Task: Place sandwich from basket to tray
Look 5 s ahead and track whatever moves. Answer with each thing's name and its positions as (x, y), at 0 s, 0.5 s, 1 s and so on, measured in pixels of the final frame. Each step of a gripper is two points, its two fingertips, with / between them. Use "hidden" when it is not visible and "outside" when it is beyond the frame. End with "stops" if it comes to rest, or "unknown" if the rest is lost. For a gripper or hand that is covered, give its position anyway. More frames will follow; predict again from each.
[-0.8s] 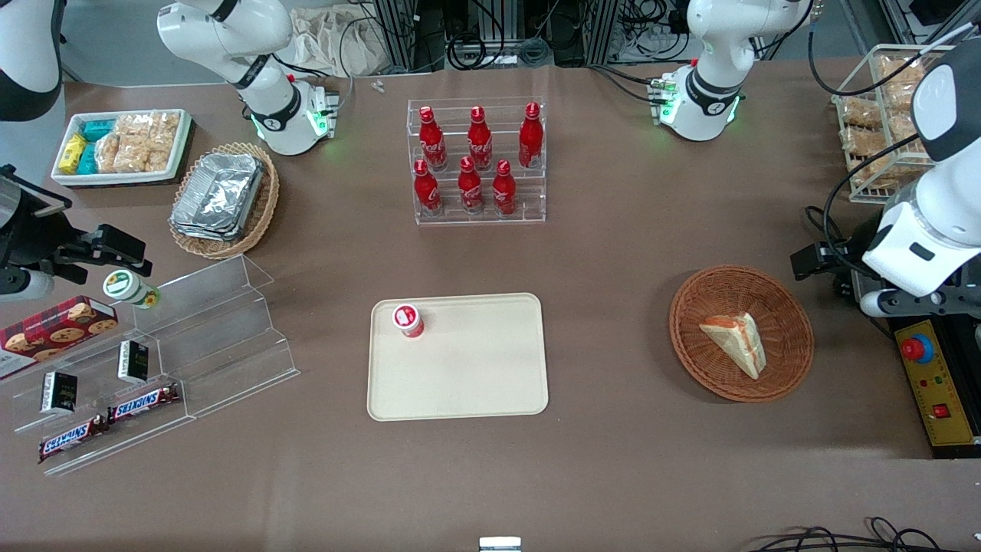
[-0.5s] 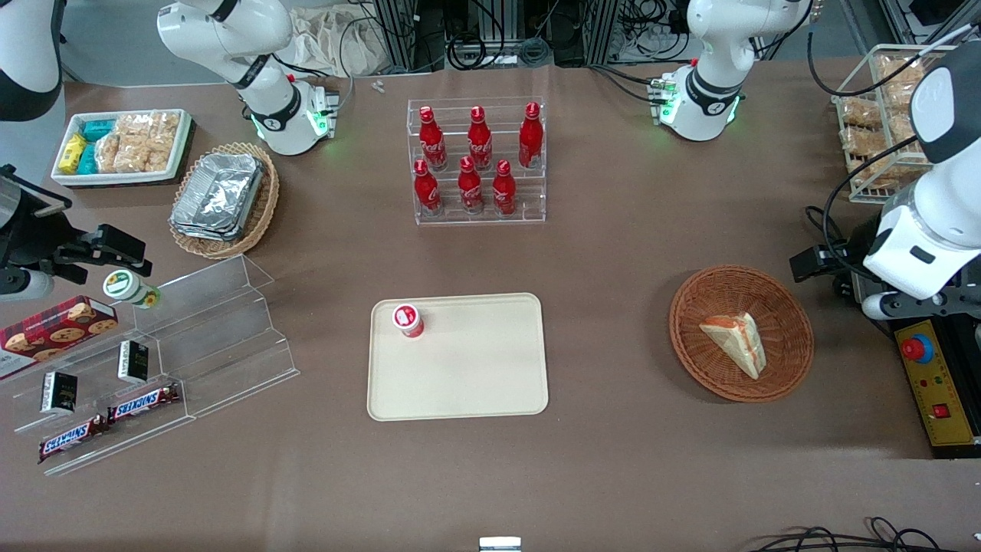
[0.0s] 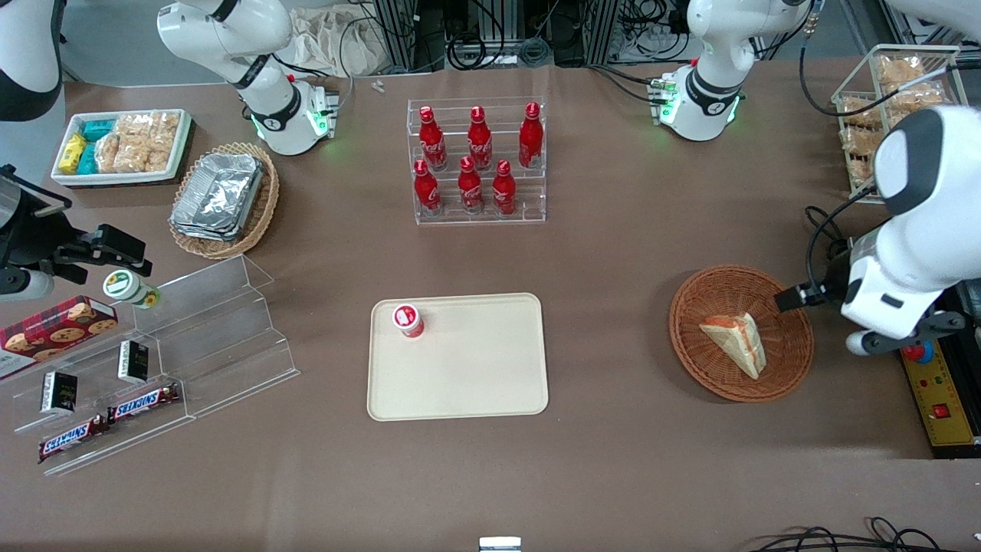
triangular sandwich: (736, 342) (736, 342) (736, 342) (736, 342) (736, 342) (742, 340) (756, 334) (771, 329) (695, 333) (595, 338) (534, 343)
gripper: (782, 308)/(835, 293) (752, 348)/(791, 322) (733, 358)/(767, 330) (724, 353)/(756, 326) (723, 355)/(750, 327) (729, 349)/(739, 338) (734, 343)/(739, 338) (776, 323)/(782, 319) (704, 313)/(713, 311) (585, 309)/(593, 309) (522, 326)/(529, 326)

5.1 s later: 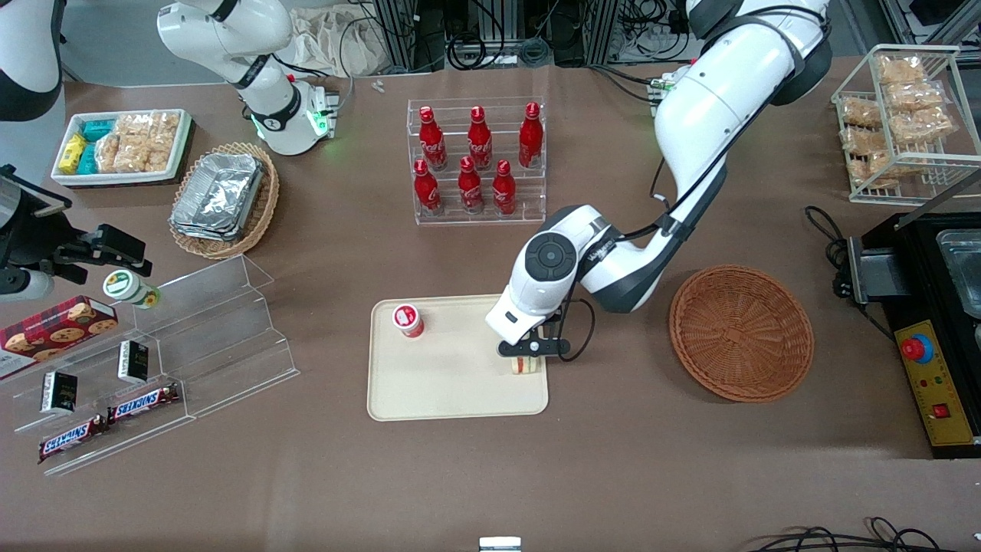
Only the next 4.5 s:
gripper: (518, 329)/(525, 329) (519, 336)/(530, 336) (507, 340)/(546, 339) (580, 340)/(625, 332) (685, 333)/(733, 321) (727, 312)/(774, 297) (758, 290)/(808, 279) (799, 275)/(852, 265) (805, 279)/(860, 270) (809, 293)/(864, 282)

